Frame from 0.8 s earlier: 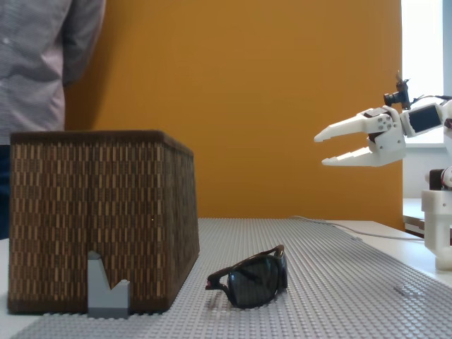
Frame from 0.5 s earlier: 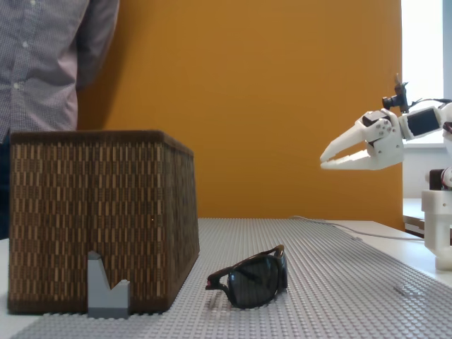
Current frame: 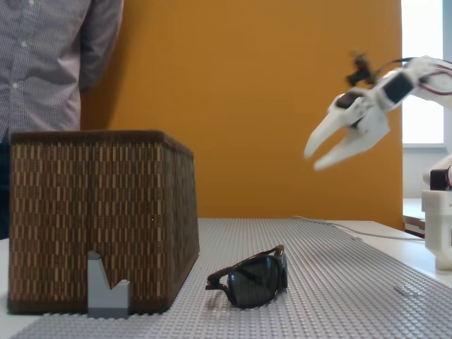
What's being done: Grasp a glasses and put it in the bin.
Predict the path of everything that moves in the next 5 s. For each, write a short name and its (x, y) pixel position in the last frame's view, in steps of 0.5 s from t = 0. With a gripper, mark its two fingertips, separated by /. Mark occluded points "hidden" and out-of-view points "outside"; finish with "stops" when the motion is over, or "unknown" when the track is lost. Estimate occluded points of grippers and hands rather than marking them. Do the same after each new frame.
black sunglasses: (252, 277) (252, 277) (251, 277) (244, 278) (276, 269) (226, 113) (188, 116) hidden hidden hidden hidden
gripper: (313, 168)/(306, 160) (309, 232)/(283, 217) (285, 256)/(256, 240) (278, 278)/(261, 271) (276, 268)/(276, 268) (250, 126)/(250, 126) (219, 98)/(219, 98) (195, 130)/(181, 111) (206, 95)/(191, 68) outside outside

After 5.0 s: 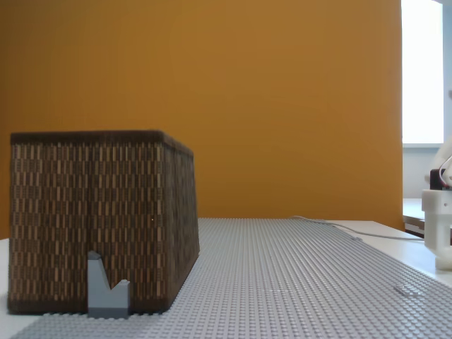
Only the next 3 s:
gripper: outside (350, 11)/outside (332, 39)/(335, 14) (320, 55)/(321, 33) (321, 54)/(321, 45) (322, 56)/(322, 56) (319, 61)/(319, 61)

